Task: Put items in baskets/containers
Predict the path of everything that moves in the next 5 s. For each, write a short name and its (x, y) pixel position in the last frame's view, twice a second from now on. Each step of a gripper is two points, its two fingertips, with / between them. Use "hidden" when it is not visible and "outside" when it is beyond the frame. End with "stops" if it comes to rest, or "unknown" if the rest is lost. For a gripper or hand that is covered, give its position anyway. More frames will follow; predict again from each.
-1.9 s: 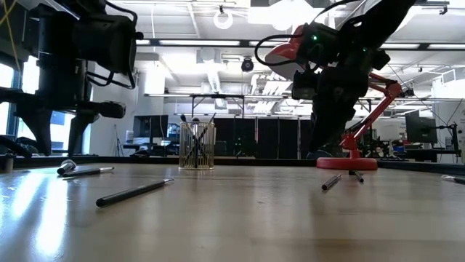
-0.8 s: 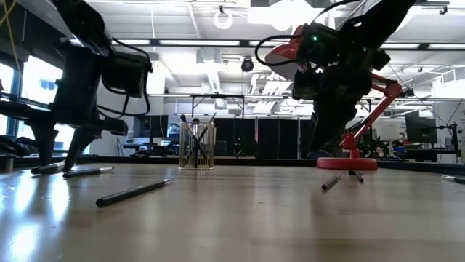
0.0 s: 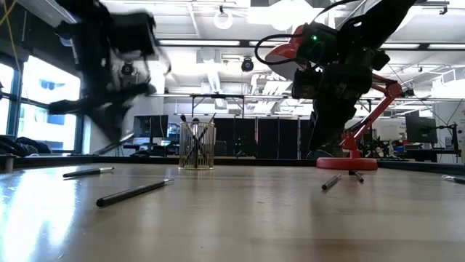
thick black makeup brush: (114, 144) (168, 79) (189, 83) (193, 89) (191, 108) (192, 123) (193, 130) (193, 136) stops
robot's left gripper: (118, 144)/(121, 143) (175, 67)/(176, 66) (196, 86)/(196, 85) (192, 90)/(192, 89) (193, 105)/(193, 103) (194, 106)/(193, 103) (196, 58)/(195, 54) (203, 52)/(203, 51) (195, 71)/(195, 70) (160, 105)/(160, 105) (127, 124)/(127, 124)
robot's right gripper: (308, 149)/(308, 150) (295, 143)/(295, 143) (263, 120)/(264, 120) (260, 115)/(260, 115) (257, 111)/(258, 111) (257, 110)/(257, 110) (257, 110)/(257, 110) (280, 132)/(280, 132) (283, 136)/(283, 136) (299, 143)/(299, 143) (314, 119)/(314, 119)

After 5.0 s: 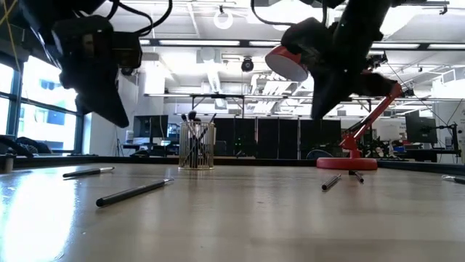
thin black makeup brush: (332, 182) (332, 182) (332, 182) (332, 182) (332, 182) (332, 182) (330, 181) (327, 180) (319, 172) (296, 122) (260, 37)
robot's left gripper: (127, 124)/(127, 124) (106, 132)/(106, 132) (98, 137)/(98, 137) (92, 139)/(92, 139) (89, 141)/(89, 141) (87, 142)/(87, 142) (85, 143)/(85, 143) (102, 134)/(102, 134) (150, 120)/(151, 117) (187, 117)/(190, 103) (227, 41)/(228, 19)
robot's right gripper: (314, 119)/(314, 119) (323, 130)/(323, 130) (340, 145)/(340, 145) (340, 172)/(343, 172) (328, 170)/(341, 170) (332, 176)/(344, 175) (329, 180)/(338, 180) (286, 176)/(287, 176) (270, 169)/(271, 169) (256, 98)/(256, 98) (230, 0)/(230, 0)

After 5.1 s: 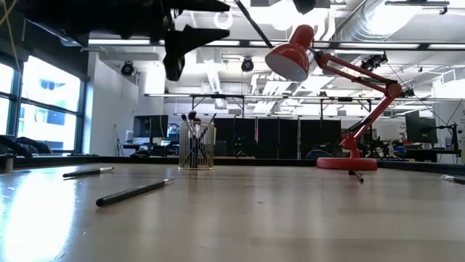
thin black makeup brush: (251, 20) (240, 10) (236, 4) (236, 3) (237, 6) (235, 17) (231, 37) (218, 65) (208, 95) (202, 116) (202, 124)
robot's left gripper: (229, 33)/(230, 10) (240, 7)/outside (240, 5)/outside (239, 4)/outside outside (240, 5)/(240, 4) (236, 27)/(236, 26) (226, 65)/(226, 65) (211, 82)/(212, 82) (213, 107)/(213, 106) (213, 109)/(215, 107)
robot's right gripper: outside outside outside outside outside outside (322, 16)/(325, 21) (346, 35)/(349, 39) (316, 57)/(322, 60) (308, 68)/(315, 70) (308, 67)/(314, 68)

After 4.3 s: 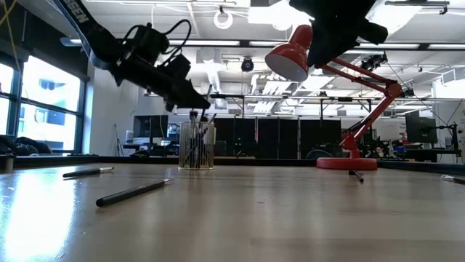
thin black makeup brush: (203, 113) (202, 121) (201, 128) (201, 136) stops
robot's left gripper: (209, 104)/(210, 104) (213, 108)/(214, 107) (213, 102)/(215, 99) (206, 48)/(208, 43) (188, 44)/(192, 39) (131, 84)/(131, 84) (118, 111)/(118, 111) (110, 139)/(123, 139) (108, 160)/(122, 161) (103, 170)/(117, 171) (106, 170)/(118, 172)
robot's right gripper: (309, 66)/(315, 68) (308, 68)/(315, 69) (307, 66)/(314, 68) (313, 70)/(319, 72) (323, 73)/(328, 74) (323, 85)/(327, 86) (317, 82)/(321, 83) stops

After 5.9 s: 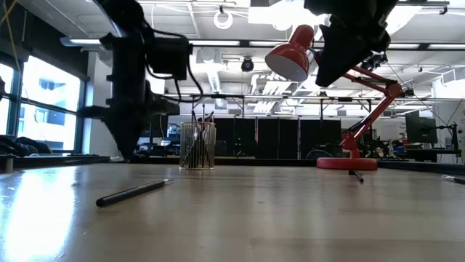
black brush with silver ferrule: (103, 160) (149, 107) (192, 75) (198, 82) (191, 104) (192, 123) (194, 136) stops
robot's left gripper: (127, 158)/(127, 158) (168, 93)/(168, 92) (204, 57)/(204, 57) (201, 56)/(201, 56) (193, 74)/(193, 74) (194, 87)/(194, 87) (194, 89)/(195, 85) (206, 50)/(206, 44) (226, 63)/(227, 62) (177, 95)/(178, 95) (144, 118)/(144, 118)
robot's right gripper: (319, 86)/(323, 86) (341, 105)/(343, 105) (347, 94)/(347, 96) (333, 77)/(333, 77) (324, 74)/(324, 75) (318, 77)/(318, 77) (314, 80)/(314, 80) (315, 84)/(315, 84) (315, 87)/(315, 88) (314, 86)/(315, 87) (309, 65)/(309, 65)

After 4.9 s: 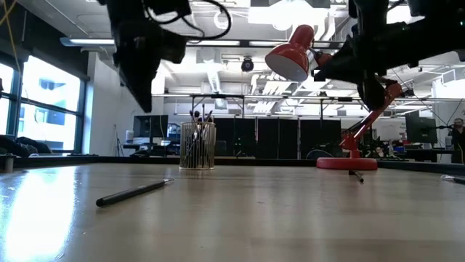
black makeup brush: (459, 180) (459, 180) (459, 180) (459, 180) (459, 180) (459, 180) (458, 180) (457, 180) (423, 168) (374, 140) (330, 109)
robot's left gripper: (149, 110)/(149, 110) (109, 136)/(109, 136) (113, 132)/(113, 132) (116, 131)/(116, 131) (123, 128)/(123, 128) stops
robot's right gripper: (311, 72)/(311, 73) (294, 71)/(294, 71) (361, 111)/(362, 111) (427, 143)/(444, 142) (443, 178)/(461, 178) (437, 180)/(453, 180) (441, 181)/(456, 181) (441, 184)/(442, 184) (414, 172)/(414, 172) (354, 121)/(354, 121) (287, 59)/(287, 59)

